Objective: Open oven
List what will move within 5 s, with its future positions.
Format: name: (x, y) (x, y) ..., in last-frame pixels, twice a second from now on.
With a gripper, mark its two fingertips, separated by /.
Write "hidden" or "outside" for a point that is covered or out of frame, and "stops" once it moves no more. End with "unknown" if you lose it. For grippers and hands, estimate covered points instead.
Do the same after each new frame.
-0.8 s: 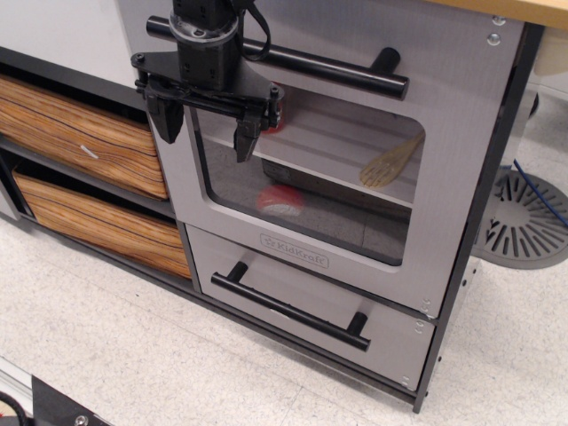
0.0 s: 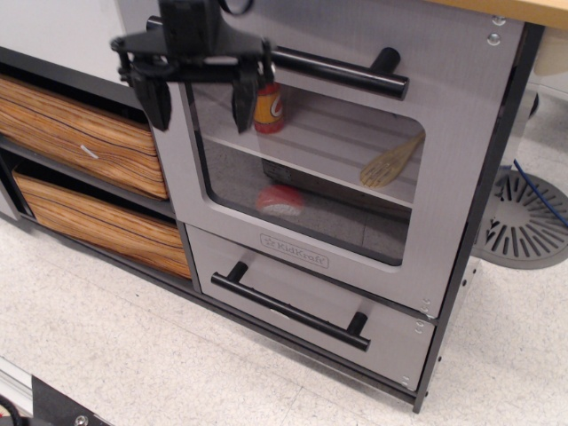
gray oven door with window and black handle: (307, 138) (307, 138) (307, 138) (307, 138) (302, 142) (297, 147) (291, 152) (289, 154) (287, 156) (285, 160) (278, 173)
black robot gripper: (162, 130)/(242, 132) (153, 82)/(230, 55) (182, 79)/(248, 38) (185, 85)/(244, 38) (165, 72)/(233, 29) (146, 55)/(224, 16) (126, 37)/(216, 4) outside outside outside outside

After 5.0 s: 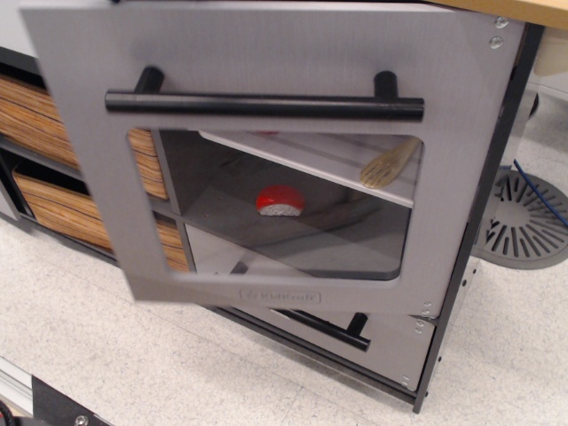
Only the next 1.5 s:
gray oven door with window and black handle: (278, 173) (267, 230) (267, 244) (271, 250)
black robot gripper: outside (106, 8)/(191, 0) (190, 102)/(269, 102) (246, 151)/(322, 148)

